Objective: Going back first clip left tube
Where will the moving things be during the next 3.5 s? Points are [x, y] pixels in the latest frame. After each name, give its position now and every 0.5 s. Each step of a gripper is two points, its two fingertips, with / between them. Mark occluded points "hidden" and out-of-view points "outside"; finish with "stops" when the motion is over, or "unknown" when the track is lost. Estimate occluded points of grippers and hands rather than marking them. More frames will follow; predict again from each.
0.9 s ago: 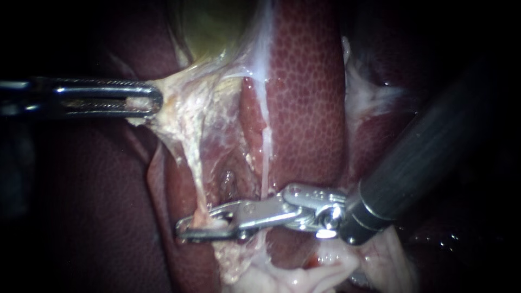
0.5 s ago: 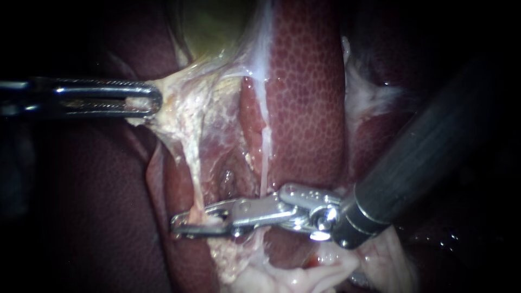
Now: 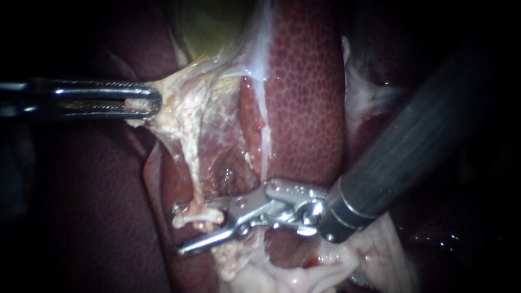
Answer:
white surgical clip: [198, 217] [221, 199] [208, 221] [208, 221] [209, 221] [219, 220] [228, 219] [238, 219]
gallbladder with pale duct: [199, 92] [201, 90] [199, 93] [199, 93] [199, 93] [208, 92] [217, 92] [226, 91]
left gripper: [161, 98]/[157, 109] [160, 98]/[156, 109] [158, 99]/[155, 110] [157, 99]/[154, 110] [160, 100]/[156, 111] [185, 106]/[182, 116] [210, 113]/[207, 122] [235, 119]/[232, 128]
right gripper: [173, 208]/[178, 251] [195, 189]/[199, 233] [211, 190]/[217, 233] [236, 179]/[247, 224] [292, 146]/[304, 194] [297, 142]/[307, 193] [301, 138]/[310, 192] [305, 133]/[313, 190]

